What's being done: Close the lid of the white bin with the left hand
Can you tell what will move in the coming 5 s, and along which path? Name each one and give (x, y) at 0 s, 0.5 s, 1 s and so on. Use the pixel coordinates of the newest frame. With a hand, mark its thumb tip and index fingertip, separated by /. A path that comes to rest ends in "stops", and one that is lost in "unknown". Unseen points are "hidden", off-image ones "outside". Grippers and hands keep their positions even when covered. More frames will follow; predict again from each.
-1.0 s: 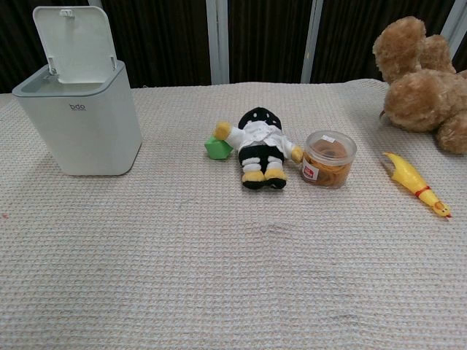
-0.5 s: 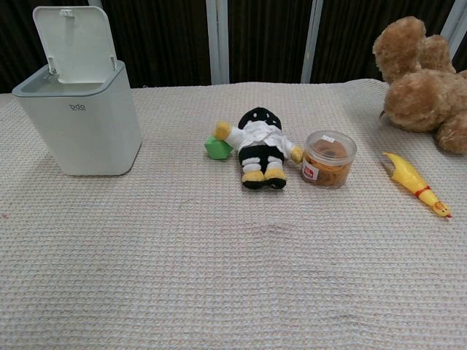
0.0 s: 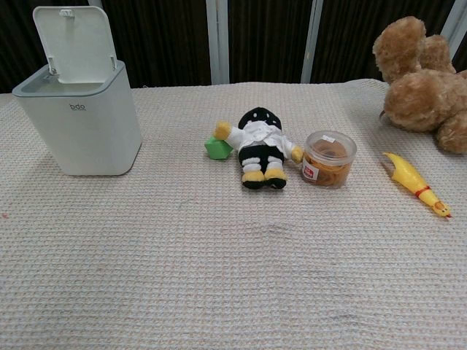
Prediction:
white bin lid: (77, 44) (77, 44) (77, 44) (77, 44) (77, 44) (75, 44) (69, 48) (65, 61) (69, 74) (73, 77) (73, 77)
left robot hand: outside outside outside (57, 2)/(77, 0) (74, 11)/(89, 7) (68, 18)/(82, 8) (53, 25)/(69, 17) (39, 47)/(62, 47) (37, 74)/(66, 73) (42, 86)/(71, 82) (45, 70)/(73, 53)

